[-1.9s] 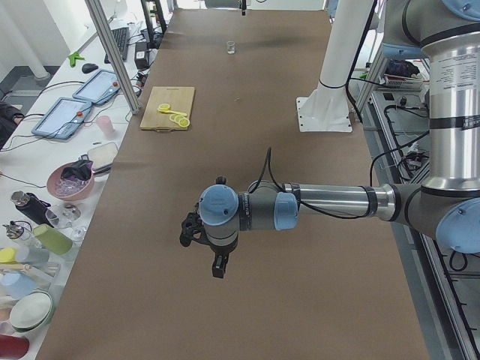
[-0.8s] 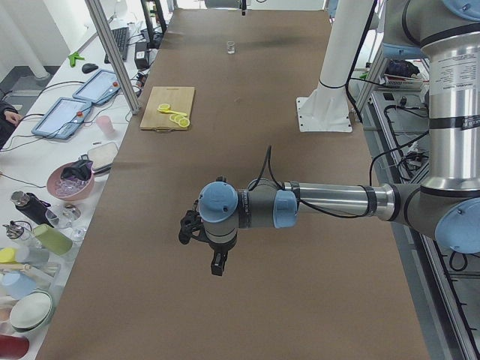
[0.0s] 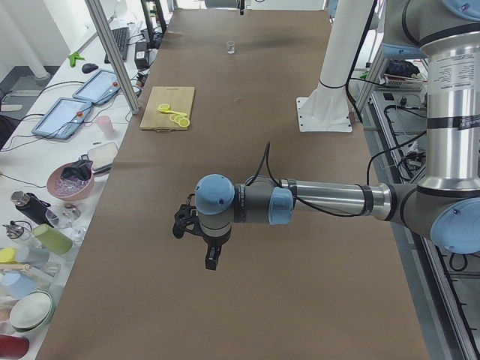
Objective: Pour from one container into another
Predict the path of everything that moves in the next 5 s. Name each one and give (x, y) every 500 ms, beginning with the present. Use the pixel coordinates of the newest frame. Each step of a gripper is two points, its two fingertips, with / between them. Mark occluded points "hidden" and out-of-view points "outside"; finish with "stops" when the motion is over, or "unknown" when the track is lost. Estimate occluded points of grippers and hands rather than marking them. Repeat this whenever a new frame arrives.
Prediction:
robot's left gripper: (214, 263)/(221, 235) (213, 262)/(220, 234) (211, 260)/(219, 233) (200, 250)/(209, 224) (185, 232)/(194, 205) (187, 199)/(195, 176) (197, 176)/(203, 156) (203, 170)/(209, 151) (209, 172)/(215, 154) (210, 183)/(217, 166) (208, 186)/(214, 168)
robot's right gripper: (242, 16)/(239, 10) (240, 15)/(237, 9) (241, 20)/(235, 14) (241, 29)/(233, 25) (244, 34)/(233, 30) (239, 39)/(229, 36) (235, 43)/(224, 40) (236, 43)/(226, 39) (233, 44)/(223, 40) (231, 48)/(222, 43) (234, 50)/(224, 46)

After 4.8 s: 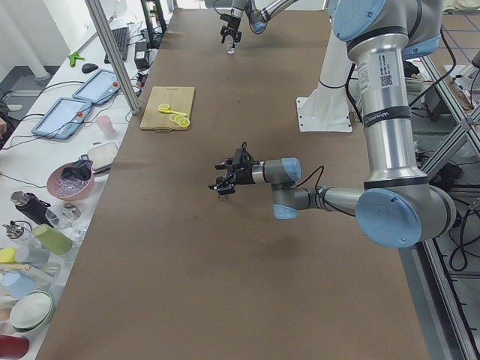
robot's left gripper: (209, 186)/(215, 168) (208, 187)/(213, 169) (211, 188)/(216, 170) (212, 191)/(217, 173) (213, 193)/(217, 176) (213, 195)/(217, 178) (214, 197)/(218, 181) (215, 197)/(218, 182) (215, 197)/(219, 181) (215, 194)/(217, 184) (215, 190)/(216, 186)

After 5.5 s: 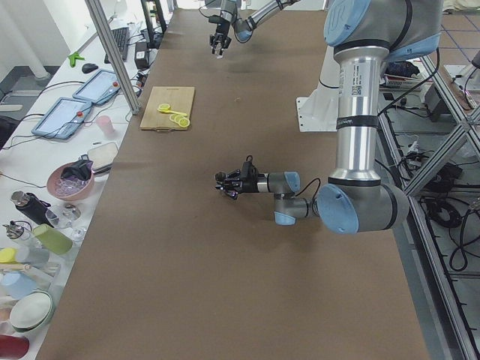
small clear glass: (219, 52) (217, 54) (215, 56) (213, 58) (212, 57) (214, 57) (215, 56) (218, 57) (223, 59) stops
metal jigger: (221, 184) (226, 171) (230, 157) (234, 142) (235, 127) hidden hidden hidden hidden hidden hidden
robot's left gripper: (216, 186)/(217, 183) (220, 176)/(222, 172) (224, 162)/(226, 158) (233, 145)/(235, 142) (232, 128)/(235, 125) (229, 114)/(232, 113) (226, 109)/(230, 108) (223, 107)/(227, 107) (221, 104)/(225, 104) (219, 97)/(223, 97) (219, 96)/(222, 96)
robot's right gripper: (220, 56)/(213, 55) (216, 56)/(209, 55) (214, 60)/(207, 58) (215, 64)/(207, 63) (215, 64)/(207, 63) (214, 63)/(205, 62) (217, 63)/(208, 62) (221, 65)/(213, 65) (227, 67)/(218, 66) (230, 69)/(221, 69) (232, 68)/(222, 68)

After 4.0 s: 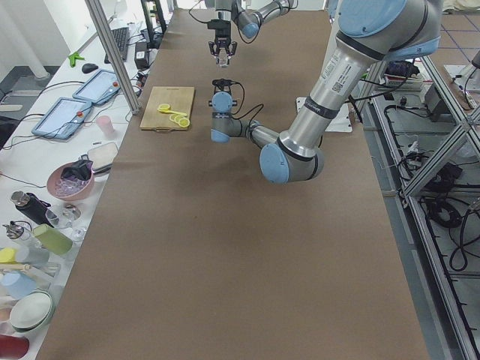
robot's left gripper: (221, 104)/(225, 104) (219, 97)/(223, 97) (219, 96)/(222, 96) (219, 92)/(223, 93) (220, 89)/(223, 89) stops

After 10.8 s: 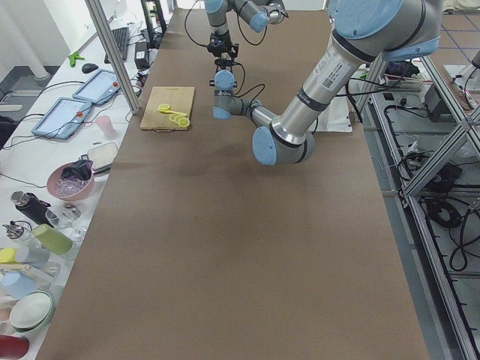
small clear glass: (227, 56) (227, 51) (227, 46) (227, 41) (227, 37) (228, 35) (229, 32) (230, 29) (230, 27) (229, 35) (227, 45)
metal jigger: hidden hidden hidden hidden hidden (228, 99) (228, 111) (227, 125) (223, 137) (224, 156) (226, 175)
robot's left gripper: (221, 85)/(225, 86) (222, 85)/(225, 85) (222, 84)/(226, 85) (224, 86)/(228, 87) (224, 89)/(228, 89) (225, 95)/(229, 94) (225, 113)/(229, 112) (221, 131)/(224, 129) (215, 142)/(217, 139) (214, 156)/(216, 152) (217, 181)/(218, 177)
robot's right gripper: (233, 64)/(224, 64) (232, 60)/(223, 60) (231, 54)/(222, 54) (231, 49)/(222, 49) (231, 46)/(223, 46) (231, 43)/(223, 42) (230, 38)/(224, 35) (231, 34)/(225, 31) (229, 33)/(225, 29) (227, 40)/(223, 37) (227, 50)/(222, 47)

